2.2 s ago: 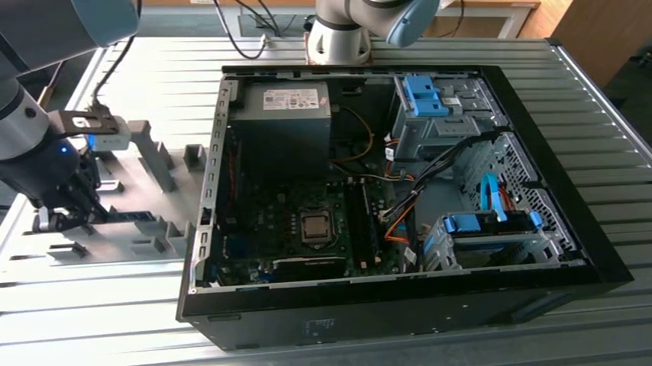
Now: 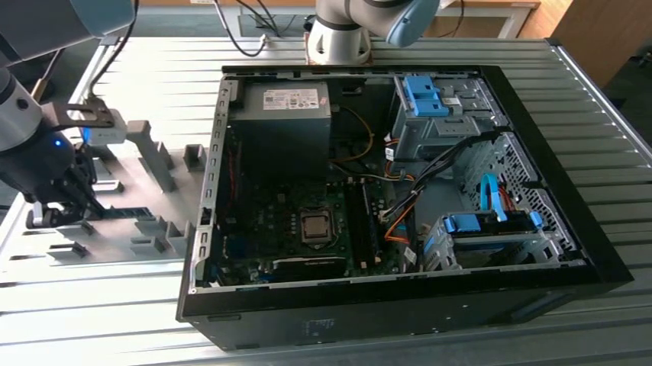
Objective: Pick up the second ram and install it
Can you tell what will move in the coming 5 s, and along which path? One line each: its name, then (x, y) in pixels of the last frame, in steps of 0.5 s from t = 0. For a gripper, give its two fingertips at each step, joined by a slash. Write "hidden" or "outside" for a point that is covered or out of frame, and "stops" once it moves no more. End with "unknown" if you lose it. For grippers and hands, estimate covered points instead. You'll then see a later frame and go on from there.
RAM stick: (102, 213) (101, 213) (100, 212) (99, 211) (98, 210) (96, 209) (95, 207) (93, 206) (92, 205) stops
gripper: (96, 218)/(96, 220) (95, 217)/(95, 219) (95, 216)/(94, 218) (94, 215)/(93, 217) (93, 214)/(92, 216) (91, 212)/(90, 215) (90, 211)/(89, 214) (89, 210)/(88, 212) (87, 208)/(86, 211) stops

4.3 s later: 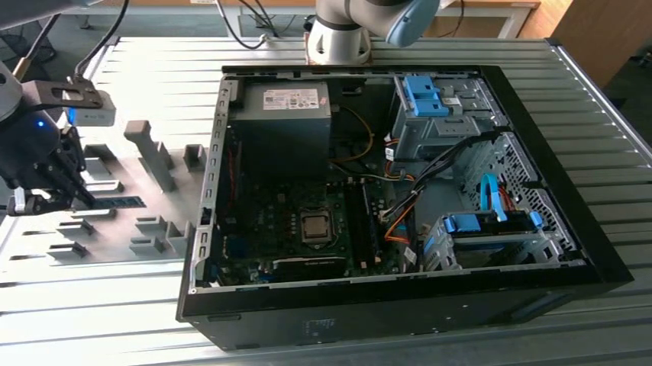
RAM stick: (91, 203) (89, 202) (88, 201) (87, 199) (85, 197) (83, 195) (82, 193) (80, 192) (78, 190) (76, 188) (74, 186)
gripper: (86, 207)/(85, 210) (85, 206)/(84, 209) (83, 204)/(82, 207) (82, 203)/(81, 205) (80, 201)/(79, 204) (78, 199)/(77, 202) (77, 198)/(76, 200) (75, 196)/(74, 199) (73, 194)/(72, 197) stops

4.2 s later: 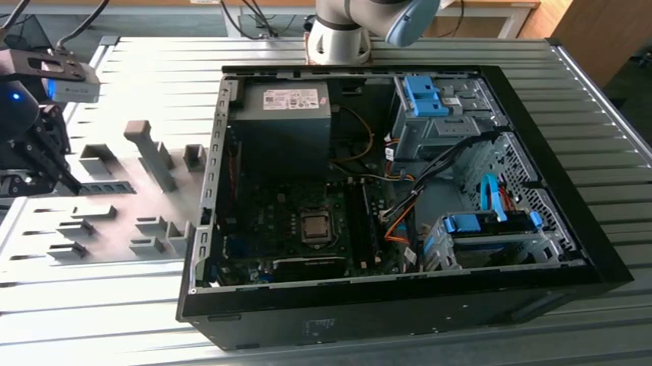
RAM stick: (77, 189) (75, 187) (73, 185) (71, 183) (69, 181) (65, 178) (62, 174) (58, 171) (55, 167) (51, 163) (47, 159)
gripper: (73, 193)/(71, 196) (71, 192)/(70, 195) (69, 190)/(68, 193) (67, 188)/(66, 191) (65, 186)/(63, 188) (61, 182)/(60, 185) (57, 178)/(56, 181) (54, 175)/(53, 178) (51, 172)/(49, 174) (47, 168)/(46, 171) (43, 164)/(42, 167)

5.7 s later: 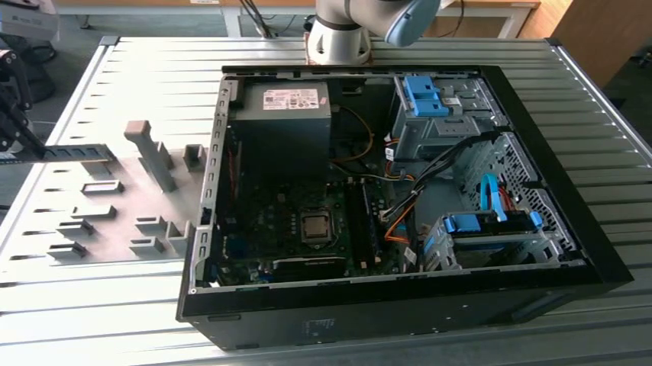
RAM stick: (42, 154) (38, 150) (34, 146) (31, 141) (26, 136) (21, 131) (17, 126) (12, 121) (13, 121) stops
gripper: (38, 159)/(37, 162) (34, 155)/(33, 158) (31, 151)/(29, 154) (27, 147)/(25, 150) (22, 143)/(20, 146) (17, 138)/(16, 141) (12, 132)/(10, 136) (7, 128)/(6, 131) (7, 127)/(5, 130) (9, 127)/(7, 130) (13, 127)/(12, 130)

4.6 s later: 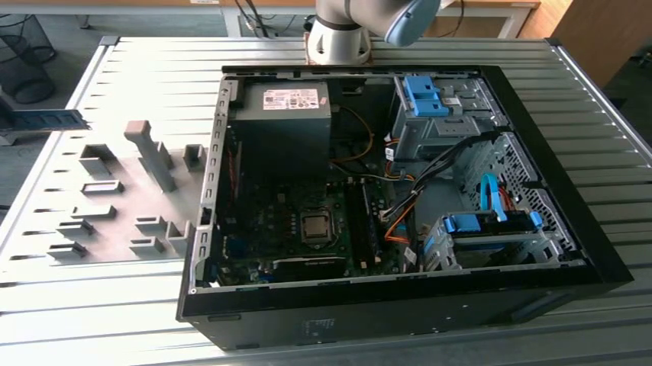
RAM stick: (14, 120) (18, 120) (21, 120) (24, 120) (27, 120) (30, 120) (32, 120) (35, 120) (37, 120) (40, 120) (43, 120)
gripper: (10, 127)/(8, 130) (14, 127)/(12, 130) (18, 127)/(16, 130) (20, 127)/(19, 130) (23, 127)/(22, 130) (26, 127)/(24, 130) (29, 127)/(27, 130) (31, 127)/(30, 130) (34, 127)/(32, 130) (37, 127)/(35, 130) (40, 126)/(39, 129)

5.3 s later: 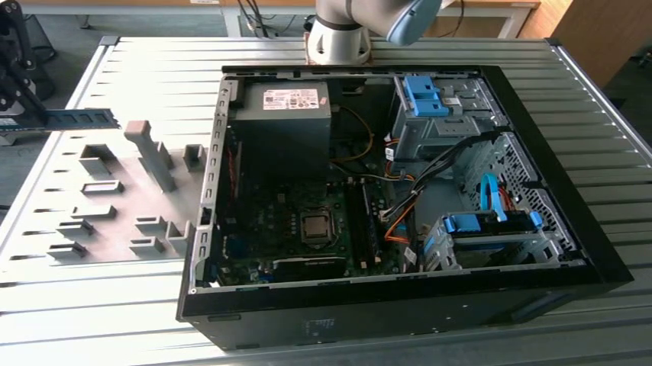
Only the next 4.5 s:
RAM stick: (45, 120) (48, 120) (51, 120) (54, 120) (57, 120) (61, 119) (63, 119) (66, 119) (69, 119) (73, 119)
gripper: (42, 126)/(40, 129) (45, 126)/(43, 129) (48, 126)/(46, 129) (51, 126)/(49, 129) (54, 126)/(53, 129) (58, 126)/(56, 129) (61, 126)/(59, 129) (64, 126)/(62, 129) (67, 126)/(65, 129) (70, 126)/(68, 129)

